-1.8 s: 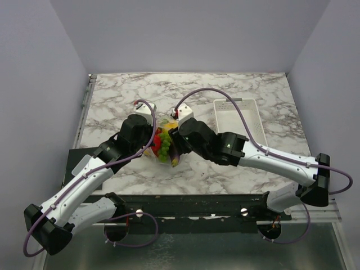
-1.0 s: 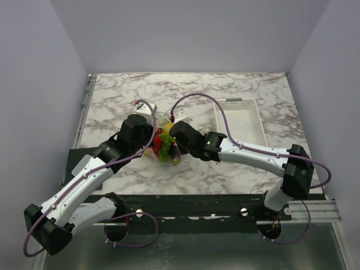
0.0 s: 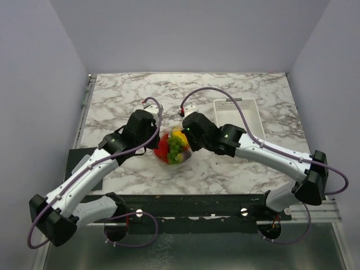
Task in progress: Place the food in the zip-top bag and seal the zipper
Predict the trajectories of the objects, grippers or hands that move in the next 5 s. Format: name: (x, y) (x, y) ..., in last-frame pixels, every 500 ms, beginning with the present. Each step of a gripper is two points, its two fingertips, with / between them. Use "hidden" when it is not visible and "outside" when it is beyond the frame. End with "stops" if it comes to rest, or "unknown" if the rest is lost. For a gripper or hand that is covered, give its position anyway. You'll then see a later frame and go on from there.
purple toy eggplant: (183, 155) (188, 151) (189, 149) (190, 151) (191, 154) (191, 154) (191, 154) (190, 154) (186, 140) (181, 142) (176, 155)
red toy bell pepper: (161, 150) (166, 150) (167, 149) stops
robot's left gripper: (159, 138)/(159, 138) (160, 129)/(160, 129) (162, 139)/(162, 139) (165, 134)/(165, 134) (167, 133)/(167, 133) stops
robot's right gripper: (190, 140)/(190, 140) (188, 126)/(188, 126) (189, 134)/(189, 134) (189, 129)/(197, 125) (194, 146)/(201, 138) (188, 156)/(194, 143) (187, 161)/(192, 149) (190, 154)/(192, 150) (190, 139)/(193, 135) (185, 138)/(188, 134) (178, 147)/(180, 144)

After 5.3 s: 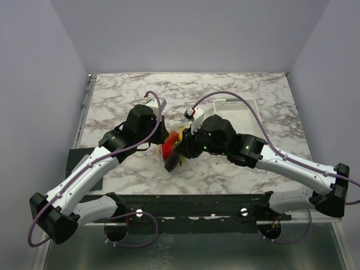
clear zip-top bag: (175, 145) (175, 146) (175, 145) (174, 145) (175, 145) (178, 147) (182, 152) (182, 154) (179, 153) stops
purple toy eggplant: (174, 159) (177, 162) (178, 167) (178, 170) (180, 169) (185, 165) (192, 162) (196, 160) (198, 157) (197, 161) (196, 161)
red toy bell pepper: (168, 150) (168, 151) (169, 151) (169, 151) (169, 151) (171, 154) (174, 159) stops
robot's left gripper: (169, 134)/(169, 134) (169, 134)/(169, 134) (170, 133)/(170, 133) (170, 133)/(170, 133) (170, 134)/(170, 134) (169, 135)/(169, 135) (170, 143)/(170, 143) (175, 147)/(175, 147) (172, 143)/(172, 143) stops
robot's right gripper: (176, 148)/(179, 146) (175, 147)/(183, 142) (180, 141)/(190, 135) (186, 145)/(194, 141) (184, 149)/(189, 147) (191, 141)/(191, 141) (193, 138)/(193, 138) (192, 135)/(192, 135) (189, 131)/(193, 129) (200, 133)/(207, 128) (208, 148)/(217, 143)

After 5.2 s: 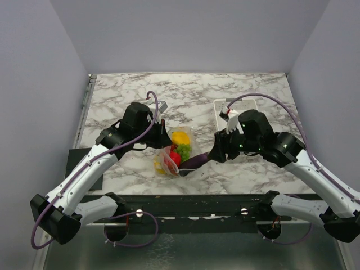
purple toy eggplant: (196, 161) (195, 158) (195, 154) (193, 150) (189, 144) (186, 138) (182, 136) (178, 142) (175, 145) (174, 146) (173, 148)
green toy grapes: (183, 151) (183, 154) (182, 156) (183, 157) (185, 156) (187, 154) (188, 153) hidden (190, 151) (190, 154) (186, 163)
red toy bell pepper: (174, 159) (174, 158) (173, 157) (174, 156) (177, 154) (179, 152) (180, 151) (179, 155) (181, 156) (180, 157) (175, 162)
yellow toy bell pepper: (181, 138) (181, 139) (182, 140) (183, 140) (185, 140) (187, 139) (187, 138) (186, 138) (186, 139) (186, 140) (183, 147)
robot's left gripper: (172, 142)/(172, 142) (172, 142)/(172, 142) (173, 142)/(173, 142) (174, 141)/(174, 141) (176, 138)/(176, 138) (178, 135)/(178, 135) (179, 134)/(179, 134) (181, 136)/(181, 136) (181, 136)/(181, 136) (180, 138)/(180, 138) (175, 142)/(175, 142)
robot's right gripper: (208, 156)/(216, 151) (206, 160)/(211, 156) (208, 153)/(208, 153) (217, 141)/(218, 140) (210, 135)/(212, 134) (195, 141)/(196, 140) (190, 142)/(191, 141) (184, 147)/(185, 146) (186, 149)/(194, 144) (191, 144)/(204, 134) (199, 149)/(208, 134)

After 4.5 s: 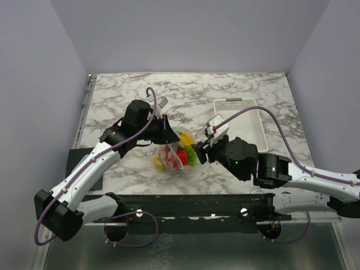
clear zip-top bag: (175, 151) (175, 157) (175, 166) (180, 177) (178, 177) (180, 177) (182, 174) (183, 170) (182, 173) stops
purple toy eggplant: (174, 146) (173, 148) (174, 157) (179, 165) (178, 165) (179, 164) (180, 160) (181, 154) (176, 157) (172, 159) (170, 159)
green toy grapes: (190, 155) (186, 164) (188, 174) (188, 188) (186, 189) (187, 188) (191, 184) (186, 181) (181, 184) (176, 187) (174, 187)
red toy bell pepper: (179, 157) (174, 162) (176, 171) (176, 179) (175, 180) (174, 179) (174, 173) (173, 165) (168, 170) (164, 174) (163, 173)
yellow toy bell pepper: (186, 140) (183, 148) (184, 157) (191, 169) (189, 168) (192, 170) (197, 171) (202, 173) (198, 174) (195, 175) (195, 174)
robot's left gripper: (179, 139)/(179, 139) (174, 143)/(174, 143) (176, 153)/(176, 153) (178, 160)/(178, 160) (178, 161)/(178, 161) (178, 160)/(178, 160) (174, 153)/(174, 154) (164, 134)/(174, 144) (173, 135)/(181, 153) (184, 145)/(186, 166) (183, 155)/(183, 176)
robot's right gripper: (192, 143)/(205, 133) (199, 150)/(208, 135) (199, 163)/(202, 144) (198, 174)/(196, 160) (194, 176)/(192, 164) (191, 166)/(191, 166) (194, 155)/(194, 155) (196, 155)/(196, 155) (192, 159)/(192, 159) (183, 159)/(183, 159) (181, 157)/(181, 157)

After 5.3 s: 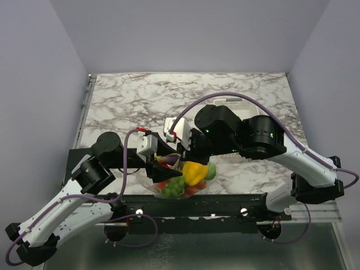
clear zip-top bag: (181, 176) (177, 177) (174, 178) (171, 179) (170, 183) (169, 186) (171, 186) (174, 185) (176, 185) stops
green toy grapes: (173, 187) (173, 186) (173, 185) (172, 185) (171, 190) stops
red toy bell pepper: (163, 173) (159, 174) (155, 175) (153, 177) (153, 179) (152, 181) (154, 181) (157, 180) stops
yellow toy bell pepper: (194, 173) (192, 172) (189, 172) (188, 173) (189, 178) (190, 183) (191, 184) (192, 185) stops
robot's left gripper: (183, 156)/(183, 173) (181, 156)/(182, 162) (181, 160)/(181, 160) (181, 164)/(181, 164) (181, 170)/(181, 170) (179, 173)/(179, 173) (178, 174)/(178, 174) (179, 166)/(178, 179) (182, 162)/(181, 175) (182, 163)/(181, 171) (182, 164)/(182, 169)
robot's right gripper: (180, 156)/(180, 156) (182, 153)/(182, 153) (181, 150)/(181, 150) (188, 160)/(192, 144) (189, 175)/(190, 156) (182, 179)/(182, 162) (180, 173)/(180, 173) stops

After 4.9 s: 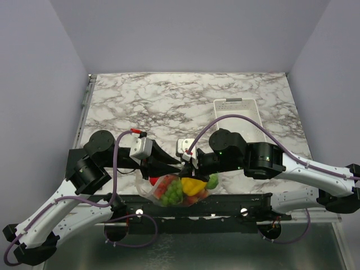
clear zip-top bag: (177, 186) (178, 185) (179, 185) (179, 184) (182, 181) (186, 174) (188, 167) (188, 164) (183, 167) (178, 174) (179, 173)
purple toy eggplant: hidden hidden hidden hidden hidden hidden (181, 152) (181, 151) (178, 156) (174, 164) (176, 161)
green toy grapes: (172, 193) (171, 192) (171, 191) (171, 190) (175, 187) (182, 181) (186, 174) (186, 171) (180, 174) (173, 180) (174, 179)
red toy bell pepper: (157, 178) (158, 177) (158, 177) (158, 176) (160, 174) (165, 170) (169, 167) (169, 166) (165, 169) (160, 174) (161, 174)
yellow toy bell pepper: (193, 185) (193, 185) (193, 184) (193, 183) (195, 178) (201, 170) (204, 161) (204, 155) (199, 158) (192, 167) (193, 165)
robot's left gripper: (182, 164)/(182, 169) (182, 166)/(182, 166) (182, 165)/(182, 165) (182, 165)/(182, 165) (181, 162)/(181, 162) (180, 160)/(180, 160) (180, 157)/(180, 158) (178, 156)/(178, 156) (175, 157)/(175, 157) (172, 164)/(172, 164) (175, 163)/(175, 163)
robot's right gripper: (179, 174)/(179, 174) (179, 175)/(179, 174) (178, 175)/(178, 170) (178, 171)/(178, 171) (185, 164)/(185, 164) (192, 153)/(192, 153) (201, 143)/(201, 143) (207, 135)/(207, 135) (212, 131)/(212, 131) (227, 119)/(227, 119) (203, 144)/(213, 127)

